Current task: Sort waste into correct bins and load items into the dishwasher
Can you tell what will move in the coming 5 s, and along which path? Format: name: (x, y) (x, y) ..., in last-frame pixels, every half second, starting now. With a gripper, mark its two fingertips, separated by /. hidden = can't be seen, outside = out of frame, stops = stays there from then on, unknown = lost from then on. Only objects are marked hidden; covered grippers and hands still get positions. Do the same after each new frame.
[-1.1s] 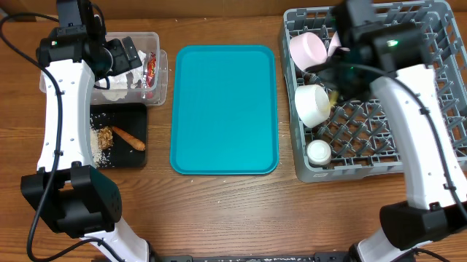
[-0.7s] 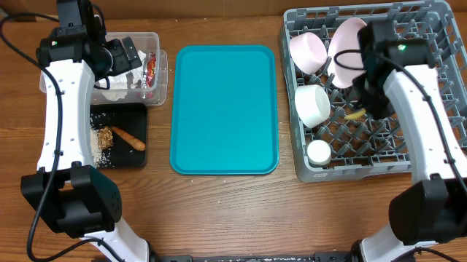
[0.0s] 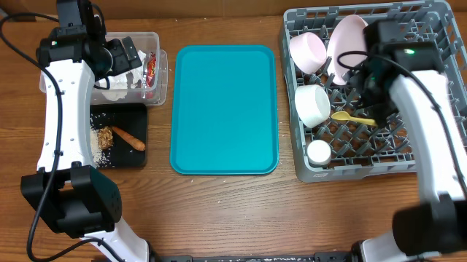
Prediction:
robot's left gripper: (101, 75)/(135, 59) (101, 75)/(135, 59) (101, 75)/(135, 59) (101, 75)/(135, 59) (101, 75)/(135, 59) (101, 75)/(135, 59) (101, 75)/(135, 59) (102, 74)/(137, 59) (126, 95)/(167, 86) (110, 142)/(152, 134) (125, 149)/(165, 147)
robot's right gripper: (355, 84)/(381, 115) (397, 115)/(439, 146) (441, 146)/outside (373, 131)/(402, 144) (352, 142)/(385, 149) (347, 143)/(382, 147) stops

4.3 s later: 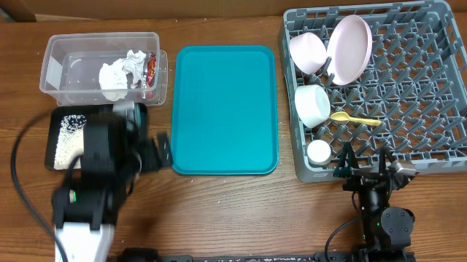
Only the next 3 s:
robot's left gripper: (126, 148)/(166, 140) (118, 143)/(159, 140) (126, 152)/(166, 151) stops

